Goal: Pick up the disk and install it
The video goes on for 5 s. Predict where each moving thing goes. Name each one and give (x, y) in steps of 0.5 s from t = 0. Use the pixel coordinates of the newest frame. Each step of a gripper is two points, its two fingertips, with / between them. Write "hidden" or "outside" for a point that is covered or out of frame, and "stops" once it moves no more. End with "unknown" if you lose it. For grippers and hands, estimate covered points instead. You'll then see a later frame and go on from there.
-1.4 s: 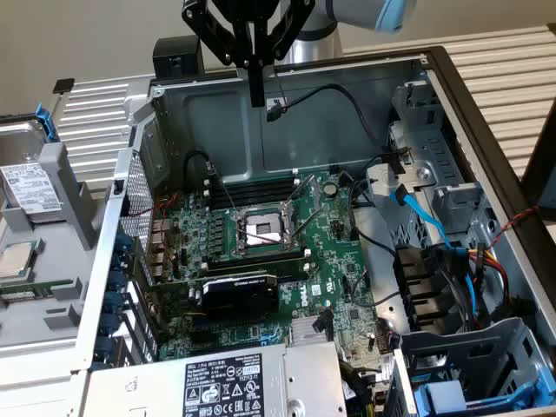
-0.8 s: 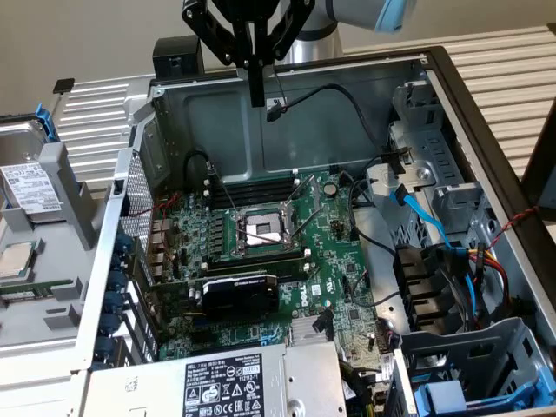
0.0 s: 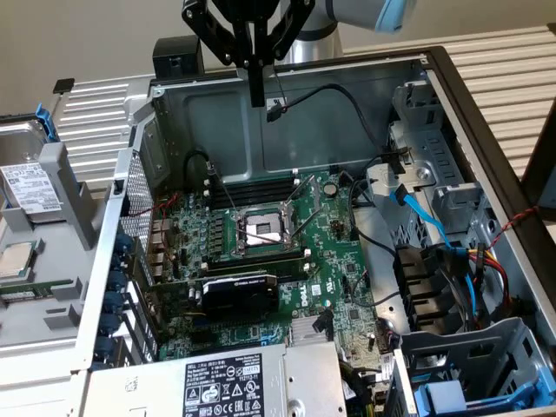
black two-finger gripper: (255, 106)/(261, 106) (244, 108)/(251, 107) (233, 109)/(240, 109) (222, 111)/(229, 110) (209, 112)/(216, 112) (190, 114)/(196, 113) (174, 113)/(181, 113) (161, 112)/(168, 111) (145, 111)/(152, 110) (124, 113)/(131, 112) (104, 114)/(110, 114)

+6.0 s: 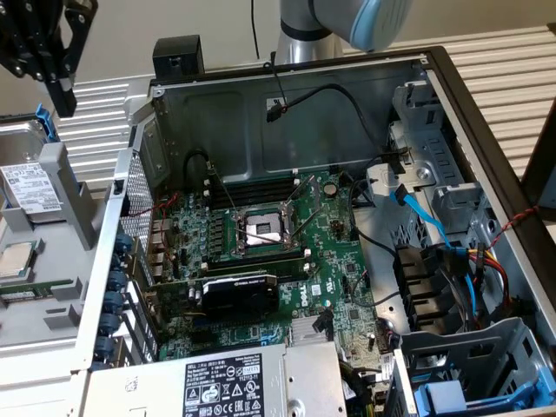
black two-finger gripper: (63, 116)/(70, 116) (51, 113)/(58, 112) (47, 103)/(54, 102) (32, 102)/(39, 101) (23, 101)/(30, 100) outside outside outside outside outside outside

